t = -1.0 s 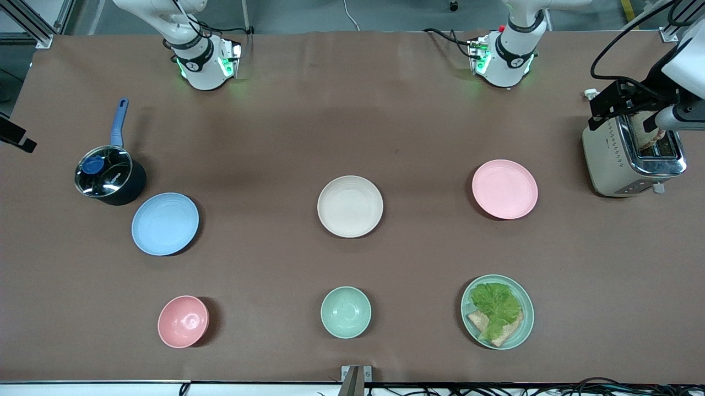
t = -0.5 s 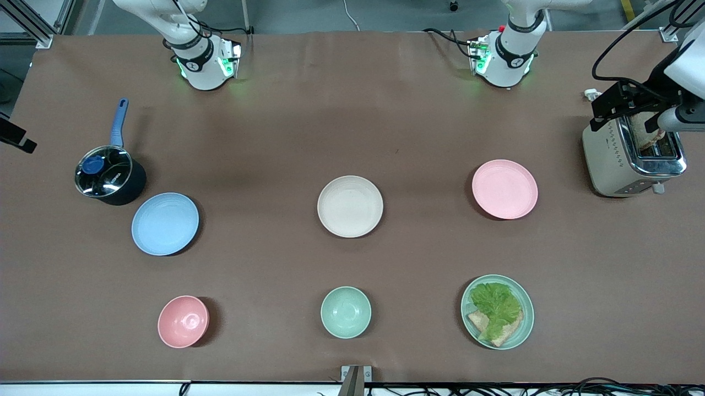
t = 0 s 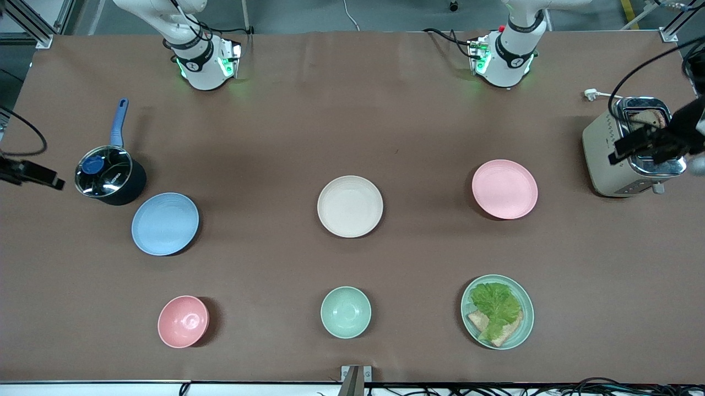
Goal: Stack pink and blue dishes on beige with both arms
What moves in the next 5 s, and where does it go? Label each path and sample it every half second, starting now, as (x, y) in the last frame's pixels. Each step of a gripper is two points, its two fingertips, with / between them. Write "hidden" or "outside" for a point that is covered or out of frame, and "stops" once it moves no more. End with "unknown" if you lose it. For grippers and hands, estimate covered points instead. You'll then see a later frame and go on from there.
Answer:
pink plate: (504, 189) (504, 189) (504, 189) (504, 191) (488, 194) (440, 197) (393, 200) (362, 202) (355, 205) (351, 206) hidden
blue plate: (165, 223) (165, 223) (165, 223) (165, 223) (170, 222) (183, 219) (197, 215) (229, 209) (284, 200) (327, 200) (345, 204)
robot's left gripper: (611, 161)/(652, 160) (563, 191)/(593, 194) (536, 197)/(561, 200) (527, 197)/(541, 198) (531, 198)/(533, 199) (502, 198)/(503, 198) (421, 196)/(423, 196) (384, 198)/(385, 198) (375, 201)/(393, 199) (433, 207)/(467, 205) (521, 191)/(563, 192)
robot's right gripper: (22, 181)/(60, 185) (80, 211)/(105, 211) (115, 222)/(135, 221) (130, 223)/(142, 222) (140, 223)/(141, 223) (118, 220)/(119, 220) (131, 209)/(132, 209) (203, 198)/(204, 198) (257, 190)/(258, 190) (302, 194)/(303, 194) (318, 195)/(319, 195)

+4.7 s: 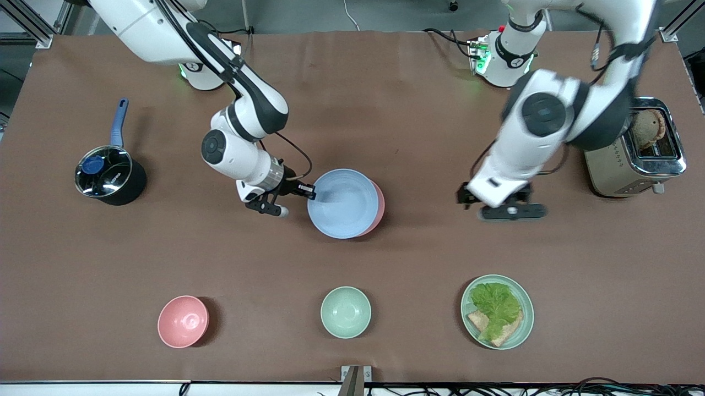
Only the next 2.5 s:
robot's left gripper: (467, 206)/(504, 205) (561, 171)/(608, 172) (608, 136)/(658, 135) (620, 124)/(672, 123) (623, 124)/(674, 122) (617, 124)/(668, 123)
robot's right gripper: (313, 196)/(314, 196) (320, 193)/(321, 194) (314, 194)/(324, 196) (225, 195)/(253, 202) (54, 166)/(92, 175) outside/(38, 164)

